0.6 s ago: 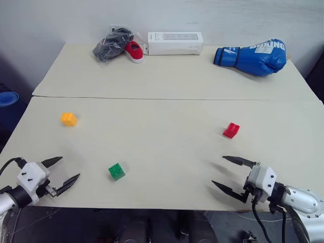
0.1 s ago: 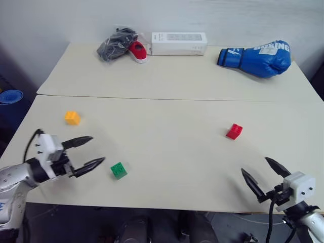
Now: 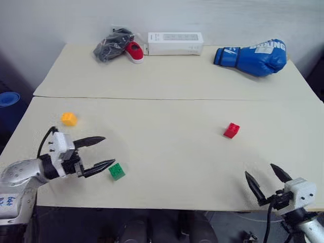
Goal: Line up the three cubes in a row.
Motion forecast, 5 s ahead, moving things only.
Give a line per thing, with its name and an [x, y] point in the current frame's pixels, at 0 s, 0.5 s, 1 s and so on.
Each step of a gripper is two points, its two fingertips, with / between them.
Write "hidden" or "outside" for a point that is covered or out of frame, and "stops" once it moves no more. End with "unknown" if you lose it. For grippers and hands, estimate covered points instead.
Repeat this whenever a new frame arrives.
red toy brick: [231, 130] [227, 128] [222, 125] [209, 127] [202, 139] [195, 151] [195, 153] [197, 154] [198, 154] [202, 154] [201, 154]
green toy brick: [116, 172] [115, 172] [114, 173] [113, 174] [113, 174] [113, 174] [115, 173] [116, 171] [123, 165] [160, 146] [176, 151]
yellow toy brick: [69, 119] [67, 120] [65, 121] [63, 122] [63, 122] [63, 122] [66, 121] [69, 119] [71, 118] [75, 117] [73, 117]
left gripper: [106, 138]/[115, 159] [112, 138]/[121, 160] [119, 138]/[127, 161] [121, 138]/[128, 162] [112, 138]/[120, 160] [102, 138]/[112, 159] [80, 158]/[89, 177] [101, 165]/[108, 182] [133, 158]/[137, 168] [171, 143]/[170, 154] [185, 150]/[185, 159]
right gripper: [270, 164]/[245, 171] [252, 146]/[232, 151] [233, 128]/[219, 131] [208, 118]/[201, 125] [200, 126]/[197, 141] [192, 133]/[193, 156] [205, 140]/[206, 169] [208, 148]/[208, 179] [212, 147]/[209, 177] [229, 141]/[220, 169] [237, 145]/[226, 171]

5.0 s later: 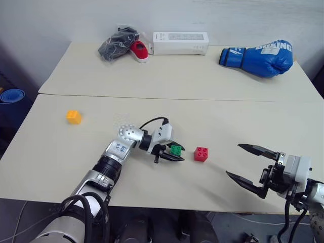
green toy brick: [176, 151] [174, 152] [172, 152] [169, 152] [171, 152] [171, 152] [168, 153] stops
yellow toy brick: [73, 117] [73, 117] [73, 117] [71, 118] [73, 117] [73, 117] [71, 119] [92, 122] [133, 149] [136, 151] [135, 152]
left gripper: [185, 150]/[185, 159] [183, 148]/[182, 162] [180, 146]/[180, 165] [138, 144]/[142, 164] [46, 153]/[68, 158] [44, 123]/[67, 123] [62, 112]/[81, 109] [91, 117]/[101, 120] [141, 145]/[139, 156] [143, 147]/[142, 158] [103, 142]/[104, 163]
right gripper: [237, 145]/[226, 171] [236, 144]/[225, 170] [234, 143]/[223, 169] [226, 141]/[217, 168] [211, 137]/[203, 165] [206, 134]/[197, 162] [205, 130]/[194, 157] [209, 132]/[197, 159] [215, 134]/[204, 160] [218, 138]/[206, 164] [237, 138]/[234, 168]

